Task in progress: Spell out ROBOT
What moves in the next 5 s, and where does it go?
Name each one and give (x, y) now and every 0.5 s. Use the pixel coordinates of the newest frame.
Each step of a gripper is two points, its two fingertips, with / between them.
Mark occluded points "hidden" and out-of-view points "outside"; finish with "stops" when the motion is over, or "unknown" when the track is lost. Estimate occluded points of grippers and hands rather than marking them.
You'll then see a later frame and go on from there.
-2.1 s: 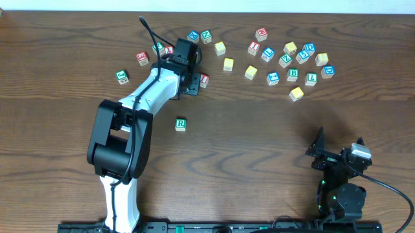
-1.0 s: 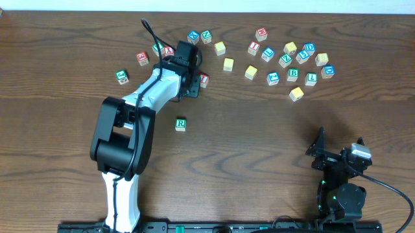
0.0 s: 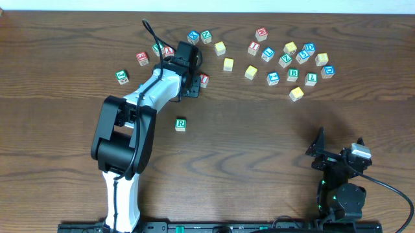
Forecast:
robot's left gripper: (182, 87)/(191, 89) (182, 87)/(191, 89) (181, 87)/(192, 89) (182, 84)/(192, 87) (182, 83)/(192, 85) (183, 83)/(190, 85) (182, 83)/(191, 85) (183, 84)/(190, 85) (183, 83)/(190, 85) (180, 62)/(187, 64) (181, 71)/(189, 73)

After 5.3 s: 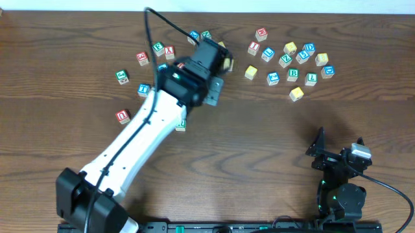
robot's left gripper: (201, 83)/(209, 86) (203, 107)/(210, 109) (196, 120)/(203, 121) (194, 125)/(201, 126) (194, 126)/(201, 127) (192, 122)/(199, 123) (192, 123)/(199, 124) (191, 124)/(198, 125) (190, 126)/(197, 126) (188, 125)/(199, 126) (189, 124)/(200, 124)

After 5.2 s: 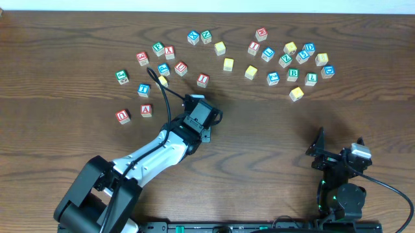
robot's left gripper: (188, 123)/(202, 124) (187, 119)/(203, 120) (192, 104)/(211, 108) (186, 81)/(207, 85) (187, 74)/(209, 78) (177, 72)/(199, 76) (171, 69)/(196, 74) (142, 66)/(170, 68) (136, 64)/(168, 67) stops
robot's right gripper: (323, 128)/(358, 138) (323, 128)/(358, 138) (323, 128)/(358, 138) (323, 128)/(358, 138) (323, 128)/(358, 138) (323, 128)/(358, 138) (323, 128)/(358, 138) (328, 128)/(362, 140) (315, 124)/(349, 128) (309, 124)/(344, 123) (310, 72)/(349, 72)

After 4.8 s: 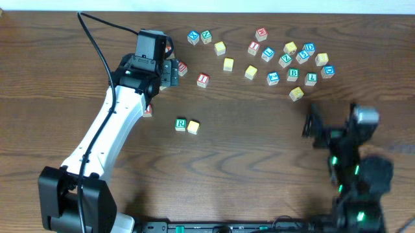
robot's right gripper: (311, 104)/(348, 104) (300, 60)/(336, 59) (297, 62)/(330, 62) (286, 64)/(316, 64) (288, 67)/(320, 67) (283, 80)/(312, 80) (284, 61)/(313, 62) (281, 65)/(307, 65) (282, 66)/(306, 66) (281, 71)/(307, 72) (283, 69)/(308, 69)

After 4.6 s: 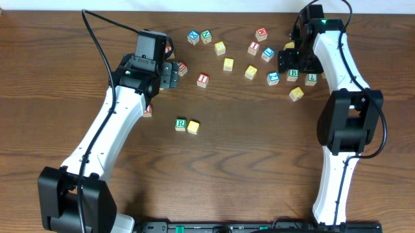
robot's right gripper: (281, 71)/(307, 71) (284, 70)/(309, 71) (286, 75)/(304, 76) (289, 75)/(301, 76) (290, 74)/(300, 75) (289, 73)/(299, 74) (289, 75)/(298, 76) (288, 77)/(297, 78) (288, 75)/(298, 76) stops

